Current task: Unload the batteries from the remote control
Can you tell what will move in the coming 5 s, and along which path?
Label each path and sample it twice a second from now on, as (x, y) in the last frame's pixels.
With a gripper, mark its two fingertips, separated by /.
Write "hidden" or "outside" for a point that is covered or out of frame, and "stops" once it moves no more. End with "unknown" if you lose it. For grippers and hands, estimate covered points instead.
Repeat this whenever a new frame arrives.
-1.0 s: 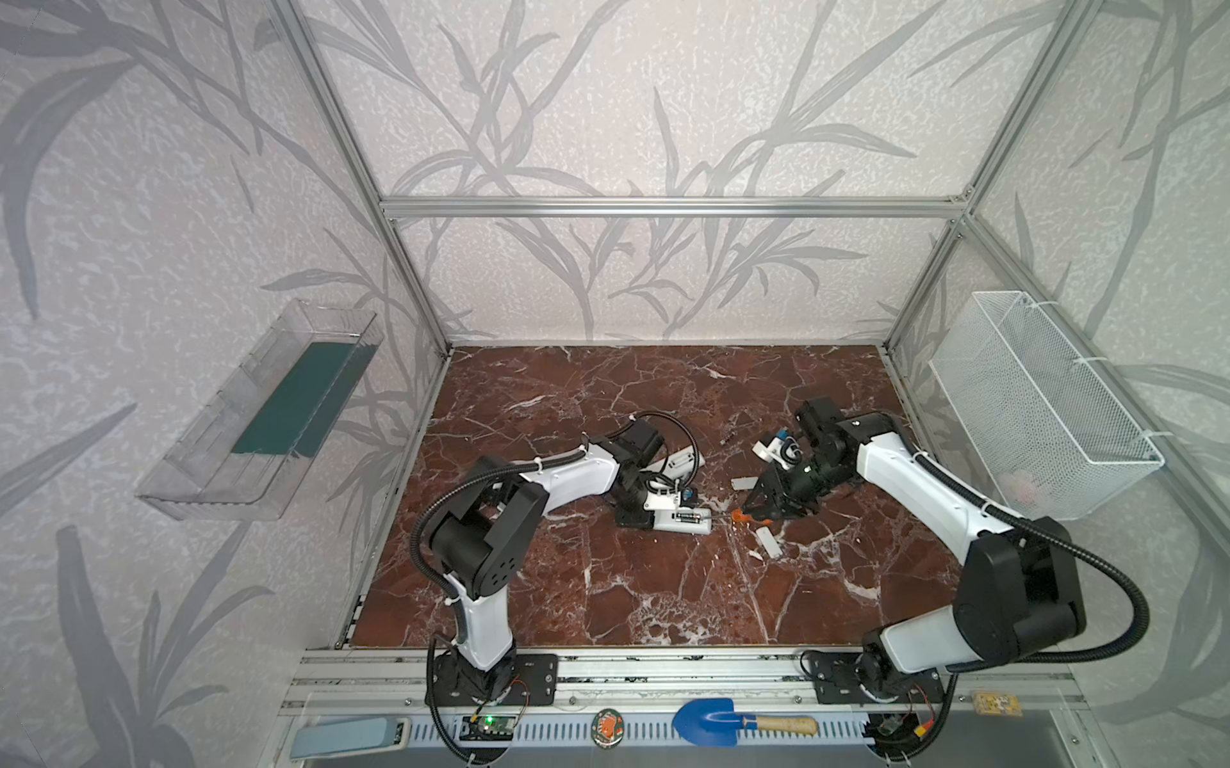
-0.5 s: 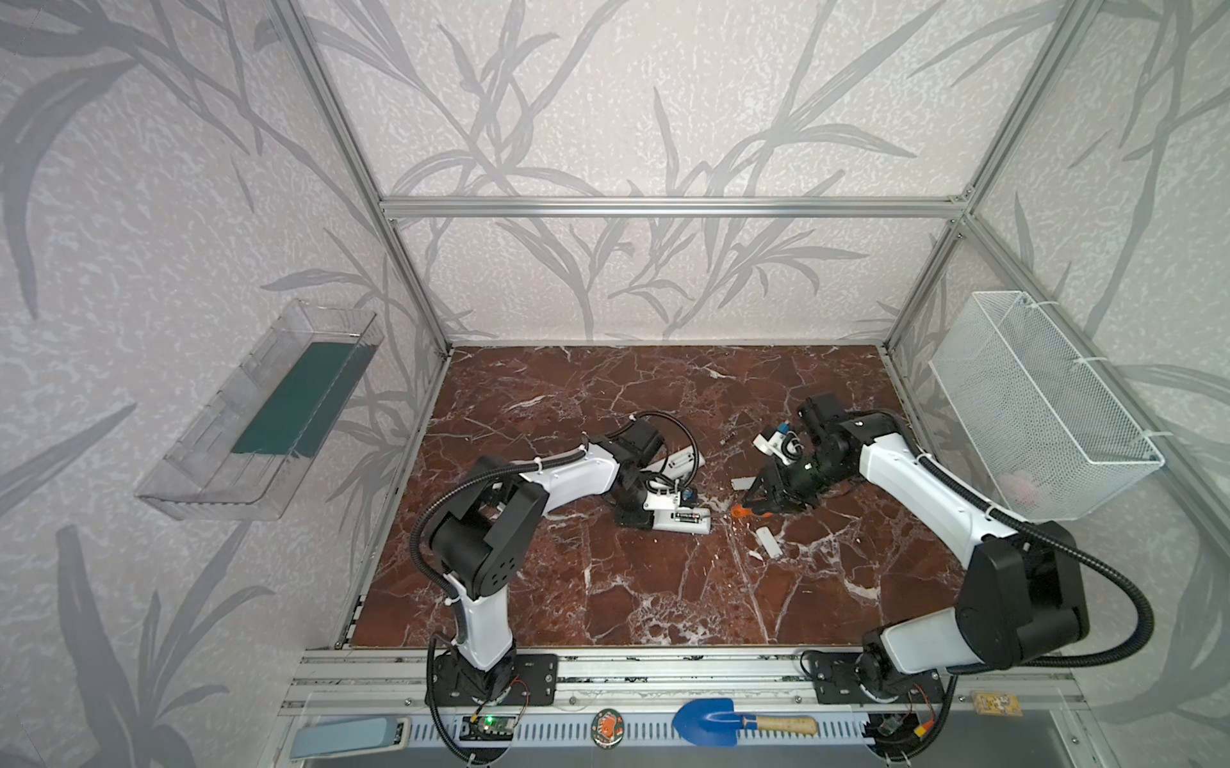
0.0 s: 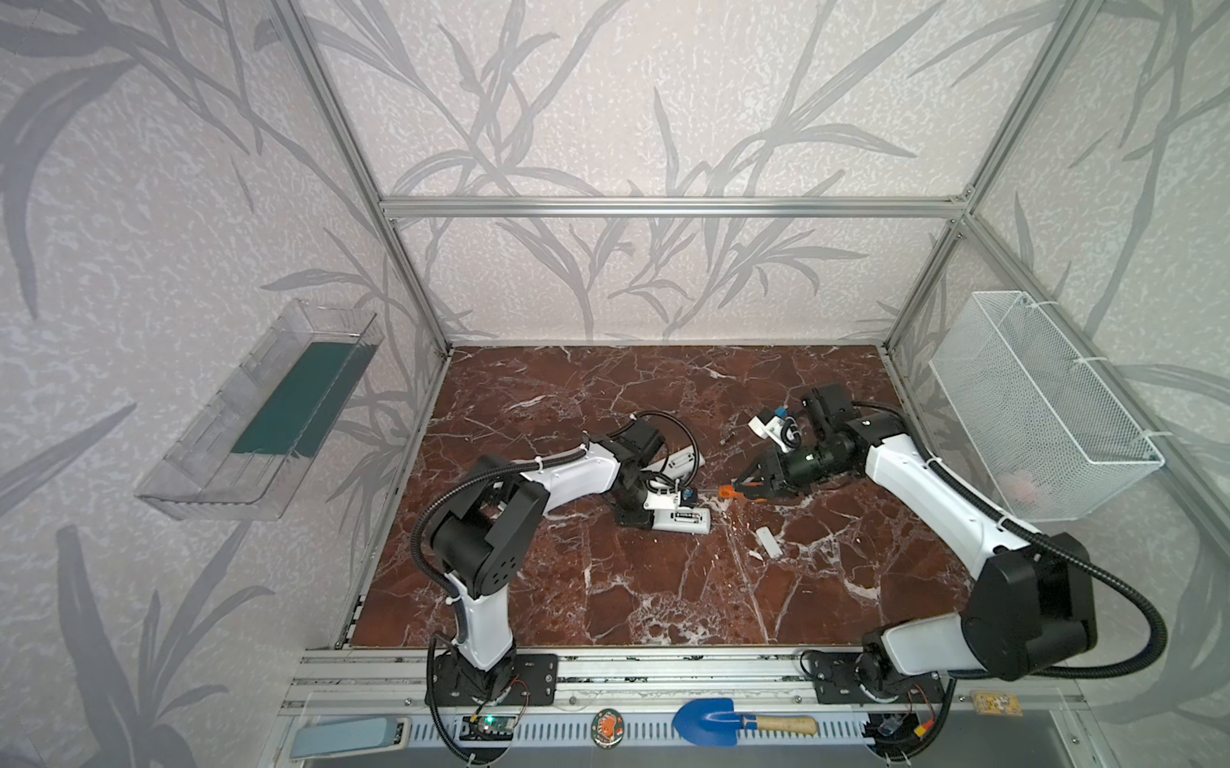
orange-handled screwdriver: (723, 492) (726, 498) (729, 509) (730, 518) (730, 513) (730, 511) (728, 516) (732, 516) (738, 510) (767, 461) hidden
left gripper: (636, 528)/(638, 507) (636, 528)/(638, 507) (636, 528)/(638, 507) (636, 528)/(638, 507) (636, 528)/(638, 507) (636, 528)/(638, 507) (636, 528)/(638, 507) (650, 526)/(648, 503) (649, 532)/(644, 509) (643, 529)/(640, 506) (621, 504)/(628, 482)
right gripper: (732, 493)/(736, 484) (736, 501)/(740, 491) (739, 513)/(743, 503) (740, 522)/(744, 512) (740, 517)/(744, 507) (740, 515)/(744, 505) (740, 520)/(744, 511) (744, 524)/(748, 513) (748, 516)/(752, 505) (781, 472)/(784, 461) (794, 488)/(803, 483)

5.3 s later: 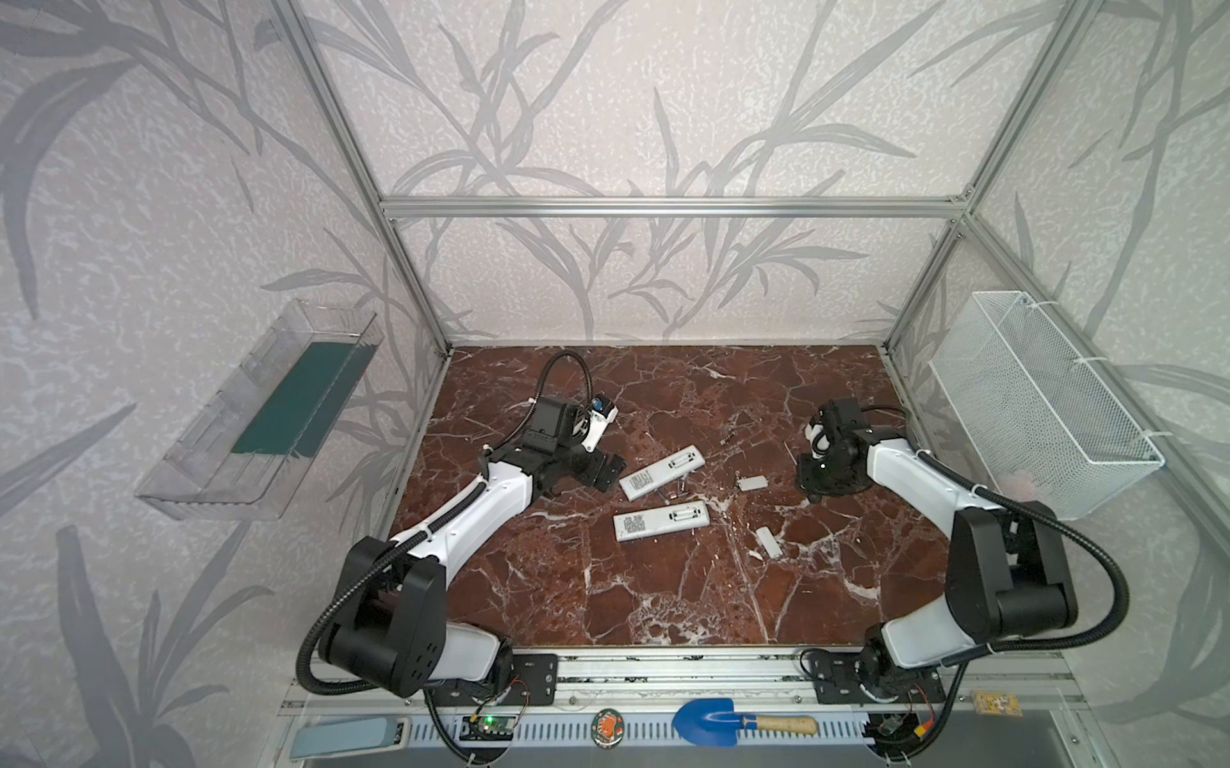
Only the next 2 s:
left gripper: (605, 488)/(621, 467) (587, 477)/(598, 452) (561, 462)/(560, 436) (533, 460)/(525, 435) (541, 474)/(536, 446)
right gripper: (803, 499)/(815, 497) (799, 484)/(811, 477) (799, 461)/(802, 439) (791, 484)/(786, 457) (785, 485)/(779, 456)

